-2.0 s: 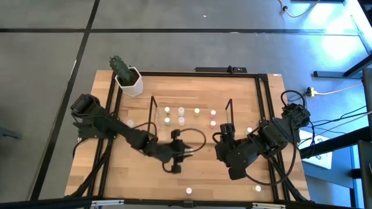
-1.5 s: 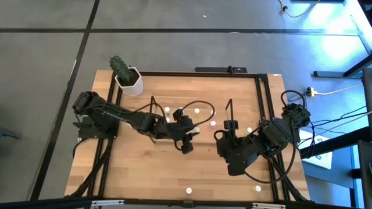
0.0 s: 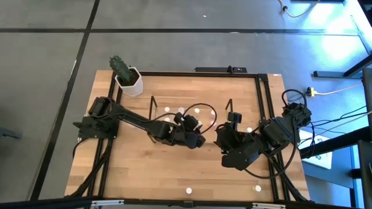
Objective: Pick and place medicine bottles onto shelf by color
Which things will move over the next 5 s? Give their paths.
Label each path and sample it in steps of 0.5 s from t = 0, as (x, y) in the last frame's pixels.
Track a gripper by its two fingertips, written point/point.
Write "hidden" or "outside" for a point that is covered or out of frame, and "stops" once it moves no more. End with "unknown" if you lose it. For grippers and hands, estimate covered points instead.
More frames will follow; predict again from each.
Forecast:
robot's right gripper: (214, 142)/(216, 131) (214, 142)/(216, 131) (214, 142)/(216, 132) (211, 144)/(213, 133) (208, 146)/(210, 135) stops

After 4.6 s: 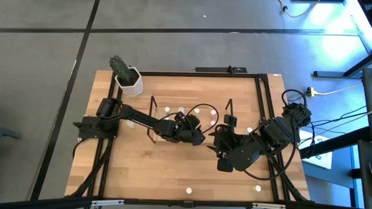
robot's left gripper: (195, 120)/(201, 125) (195, 119)/(200, 124) (188, 121)/(193, 128) (172, 144)/(173, 153) (160, 163)/(159, 173) (158, 165)/(157, 176) stops
robot's right gripper: (208, 146)/(210, 135) (207, 146)/(209, 135) (207, 147)/(209, 136) (207, 147)/(209, 136) (205, 147)/(207, 136) (211, 176)/(208, 165) (203, 185)/(199, 175) (200, 182)/(195, 173) (199, 193)/(190, 184) (192, 196)/(184, 189) (192, 194)/(184, 188)

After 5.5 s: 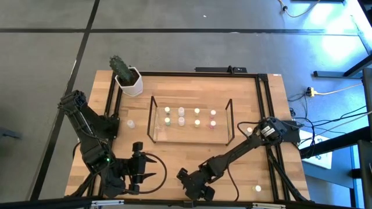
robot's right gripper: (192, 195)/(184, 189) (190, 194)/(185, 190) (188, 193)/(185, 189) (185, 190)/(182, 186) (185, 178)/(184, 172) (204, 145)/(207, 141) (211, 137)/(215, 134) (212, 138)/(216, 135) (208, 137)/(211, 133) (204, 134)/(207, 130) (206, 133)/(209, 129)

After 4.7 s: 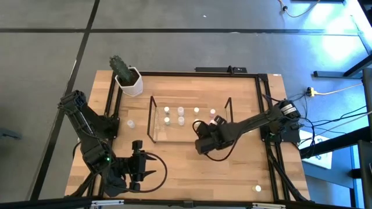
robot's left gripper: (156, 160)/(156, 170) (157, 159)/(157, 169) (157, 159)/(157, 169) (158, 158)/(158, 168) (158, 157)/(158, 167) (158, 157)/(159, 167) (158, 157)/(159, 167) (158, 157)/(158, 167) (160, 155)/(160, 164) (164, 146)/(166, 156) (169, 133)/(172, 141)
robot's right gripper: (204, 134)/(207, 130) (206, 133)/(209, 129) (210, 139)/(211, 134) (210, 145)/(214, 142) (213, 151)/(217, 148) (209, 143)/(214, 141) (205, 141)/(208, 137) (208, 139)/(209, 134) (209, 141)/(209, 135) (216, 132)/(217, 127) (211, 135)/(210, 129)

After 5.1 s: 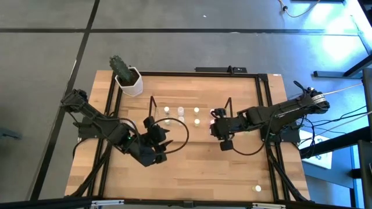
robot's left gripper: (170, 131)/(173, 140) (170, 128)/(173, 137) (170, 128)/(173, 136) (170, 128)/(173, 136) (170, 128)/(173, 136) (170, 128)/(173, 136) (170, 128)/(173, 136) (169, 128)/(172, 136) (166, 130)/(169, 138) (139, 122)/(145, 127) (133, 118)/(140, 122)
robot's right gripper: (211, 134)/(210, 129) (212, 137)/(211, 132) (213, 137)/(212, 133) (212, 140)/(211, 135) (212, 140)/(211, 135) (213, 140)/(211, 134) (213, 139)/(211, 132) (212, 138)/(210, 131) (213, 135)/(211, 128) (213, 131)/(213, 123) (218, 128)/(217, 119)

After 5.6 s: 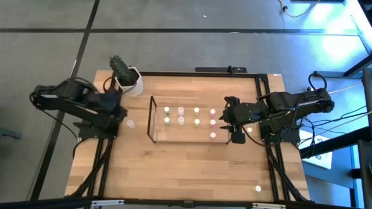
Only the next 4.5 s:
robot's left gripper: (121, 113)/(127, 116) (132, 116)/(136, 122) (126, 113)/(132, 117) (128, 114)/(133, 118) (126, 119)/(132, 121) (125, 119)/(132, 122) (125, 120)/(132, 122) (124, 119)/(131, 122) (127, 119)/(134, 121) (124, 119)/(135, 121)
robot's right gripper: (220, 128)/(219, 120) (221, 129)/(219, 121) (214, 130)/(214, 121) (212, 129)/(211, 120) stops

